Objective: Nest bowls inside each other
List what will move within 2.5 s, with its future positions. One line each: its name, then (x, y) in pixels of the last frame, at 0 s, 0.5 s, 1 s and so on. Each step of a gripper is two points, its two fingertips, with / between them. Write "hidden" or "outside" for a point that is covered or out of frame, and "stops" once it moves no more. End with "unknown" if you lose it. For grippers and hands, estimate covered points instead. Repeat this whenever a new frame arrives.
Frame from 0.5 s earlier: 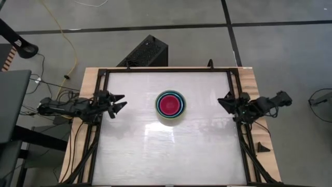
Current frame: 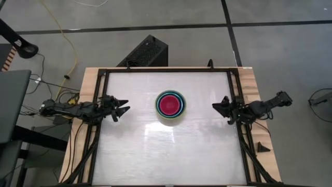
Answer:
robot's left gripper: (129, 101)/(130, 107) (131, 105)/(132, 111) (131, 105)/(133, 113) stops
robot's right gripper: (213, 106)/(213, 104) (209, 110)/(209, 108) (206, 113)/(207, 110) stops

